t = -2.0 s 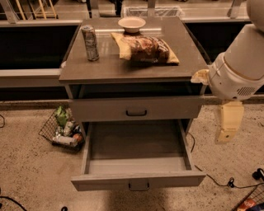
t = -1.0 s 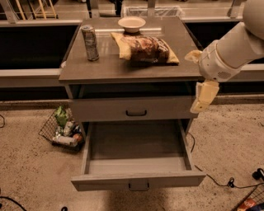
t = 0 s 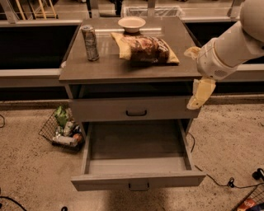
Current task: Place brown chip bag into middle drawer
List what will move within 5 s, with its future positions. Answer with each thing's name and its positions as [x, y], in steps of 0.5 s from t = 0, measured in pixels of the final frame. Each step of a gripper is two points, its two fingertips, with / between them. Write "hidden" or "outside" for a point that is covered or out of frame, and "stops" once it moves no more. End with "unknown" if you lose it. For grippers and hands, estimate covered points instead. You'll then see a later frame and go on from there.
brown chip bag: [145, 49] [145, 49] [145, 49] [145, 49] [145, 49] [145, 49] [144, 49] [148, 47] [152, 47] [154, 50] [153, 60]
robot gripper: [190, 108]/[184, 54] [183, 88]/[186, 36] [172, 72]/[181, 21] [161, 65]/[172, 17] [151, 62]/[163, 18] [145, 60]/[155, 28] [144, 55]/[149, 37] [152, 51]/[158, 36] [157, 49]/[164, 36] [160, 52]/[168, 39] [160, 62]/[168, 48]

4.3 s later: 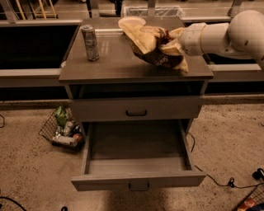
brown chip bag: [154, 47] [153, 57] [152, 66] [151, 81] [152, 93] [155, 103] [160, 119] [164, 133] [165, 136] [163, 141] [164, 145]
robot gripper: [160, 48]/[168, 35] [160, 59]/[168, 45] [160, 69]/[169, 55] [160, 84]/[168, 69] [160, 95]/[168, 82] [163, 105]/[170, 93] [168, 121]/[175, 111] [170, 135]/[177, 126] [170, 139]/[177, 130] [169, 142]/[175, 134] [168, 145]/[174, 138]

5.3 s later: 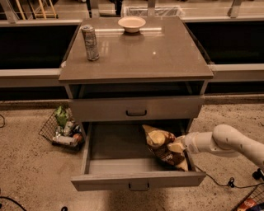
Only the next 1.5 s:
brown chip bag: [165, 148] [165, 148] [165, 145] [157, 148]
robot gripper: [168, 146]/[174, 140] [168, 147]/[174, 140] [169, 145]/[175, 138] [166, 149]/[177, 133]

